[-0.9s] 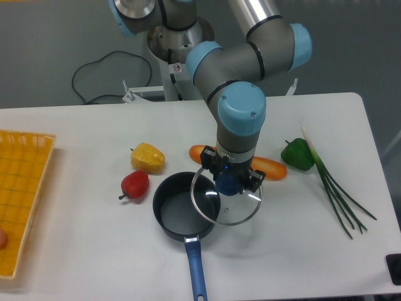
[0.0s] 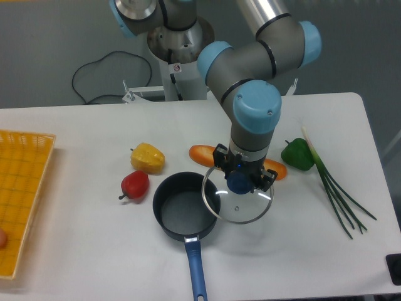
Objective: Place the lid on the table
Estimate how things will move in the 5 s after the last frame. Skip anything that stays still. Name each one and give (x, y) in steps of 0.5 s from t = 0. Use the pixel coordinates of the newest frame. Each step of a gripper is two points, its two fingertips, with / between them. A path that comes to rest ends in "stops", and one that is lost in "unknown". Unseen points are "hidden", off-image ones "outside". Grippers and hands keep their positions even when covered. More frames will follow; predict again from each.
glass lid with blue knob: (237, 194) (254, 198) (272, 201) (276, 205) (276, 210) (276, 214) (275, 217) (273, 218) (271, 219) stops
gripper: (246, 187)/(233, 181) (262, 189)/(250, 182) (282, 195)/(269, 188) (285, 200)/(273, 192) (285, 206)/(274, 198) (286, 210)/(274, 202) (285, 213)/(273, 205) (283, 215)/(272, 207) (280, 216)/(269, 208) stops

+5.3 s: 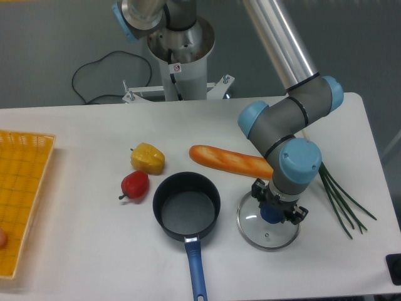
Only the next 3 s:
gripper: (278, 217)/(267, 209) (278, 217)/(267, 209) (279, 218)/(266, 208) (282, 220)/(263, 207) (287, 222)/(259, 202) (291, 212)/(262, 193) unknown

